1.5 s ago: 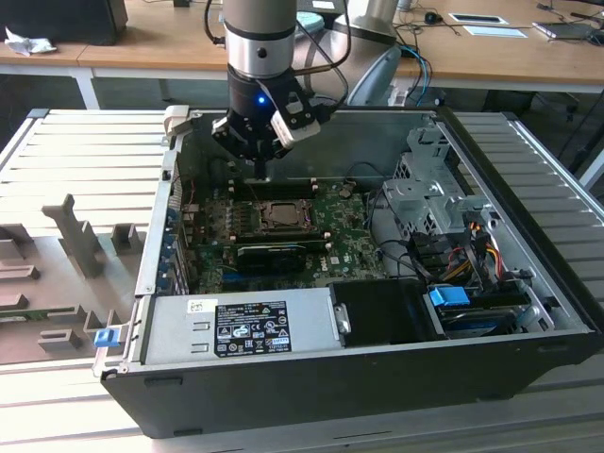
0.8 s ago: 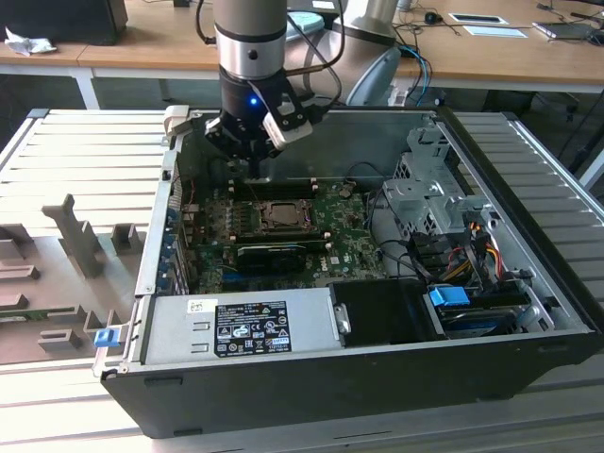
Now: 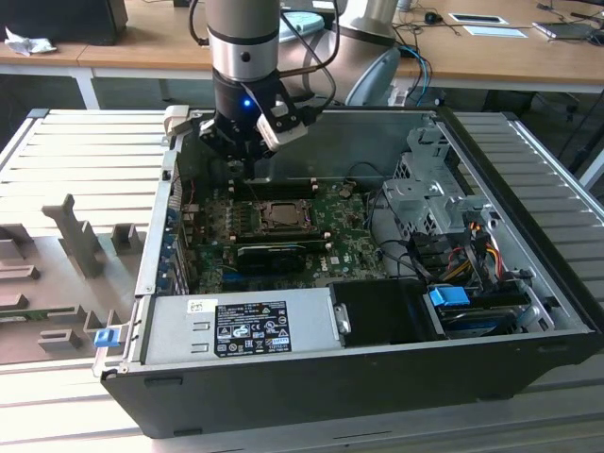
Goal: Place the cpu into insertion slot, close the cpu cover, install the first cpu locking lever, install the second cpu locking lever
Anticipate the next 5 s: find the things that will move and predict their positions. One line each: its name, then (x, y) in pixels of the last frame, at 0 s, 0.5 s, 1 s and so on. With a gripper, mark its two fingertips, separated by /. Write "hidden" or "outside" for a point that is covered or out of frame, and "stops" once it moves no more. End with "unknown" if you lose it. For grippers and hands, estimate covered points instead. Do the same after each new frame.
first metal CPU locking lever: (254, 193) (254, 193) (254, 193) (254, 193) (254, 193) (255, 193) (257, 193) (260, 192) (262, 192) (266, 192) (270, 192)
gripper: (251, 186)/(250, 186) (247, 187)/(247, 187) (242, 190)/(242, 190) (235, 189)/(234, 189) (234, 190)/(234, 190) (242, 189)/(242, 189) (248, 188)/(248, 188) (256, 188)/(256, 188) (262, 188)/(261, 188) (266, 188)/(266, 188) (271, 189)/(270, 189)

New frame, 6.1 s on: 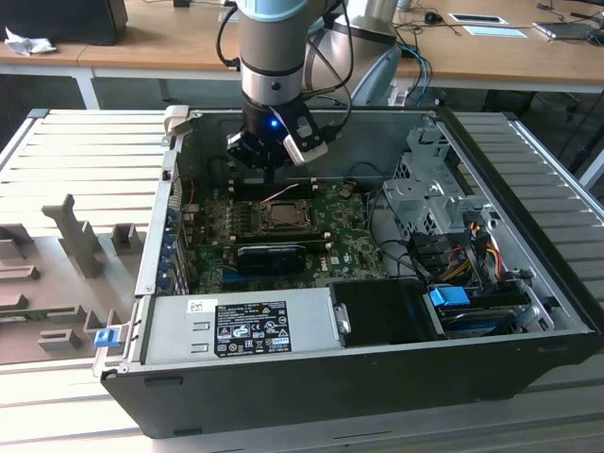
gripper: (271, 190)/(271, 190) (271, 190)/(271, 190) (271, 191)/(271, 191) (276, 192)/(276, 193) (277, 193)/(277, 193) (277, 193)/(277, 193) (279, 194)/(279, 194) (280, 194)/(279, 194) (281, 194)/(281, 194) stops

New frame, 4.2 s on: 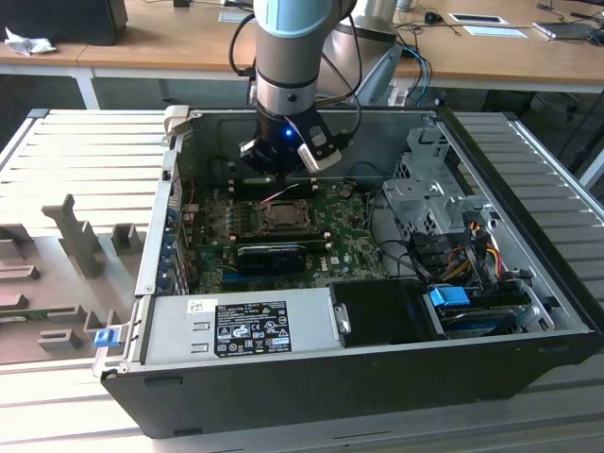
gripper: (283, 194)/(282, 194) (285, 193)/(285, 193) (287, 194)/(286, 194) (291, 197)/(290, 198) stops

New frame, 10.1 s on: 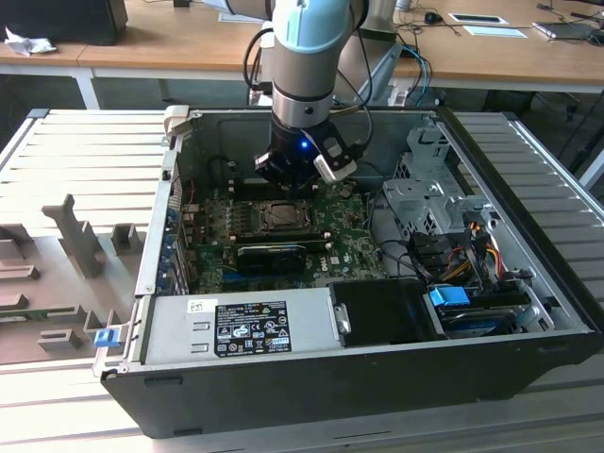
gripper: (295, 205)/(295, 205) (296, 207)/(295, 207) (296, 209)/(296, 209) (296, 207)/(296, 207) (297, 208)/(296, 208) (298, 214)/(297, 214) (298, 215)/(298, 215) (298, 215)/(298, 215) (298, 212)/(298, 212) (299, 212)/(298, 212) (300, 218)/(299, 218)

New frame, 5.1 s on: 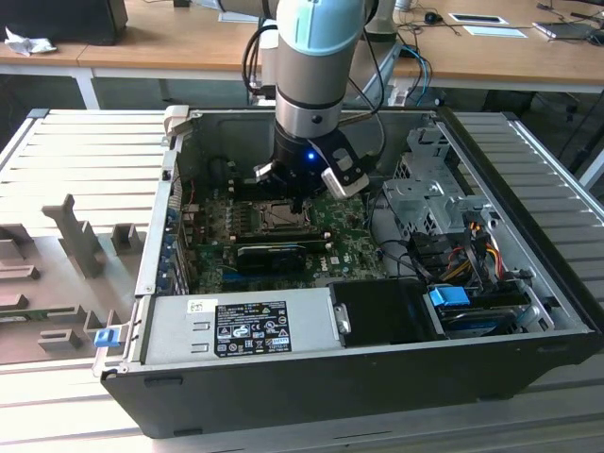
gripper: (300, 219)/(300, 219) (300, 218)/(300, 218) (301, 219)/(300, 219) (301, 222)/(301, 222) (300, 225)/(300, 225) (298, 228)/(298, 228) (296, 229)/(296, 229) (294, 229)/(294, 229) (293, 230)/(292, 230) (289, 230)/(289, 230) (274, 235)/(273, 235)

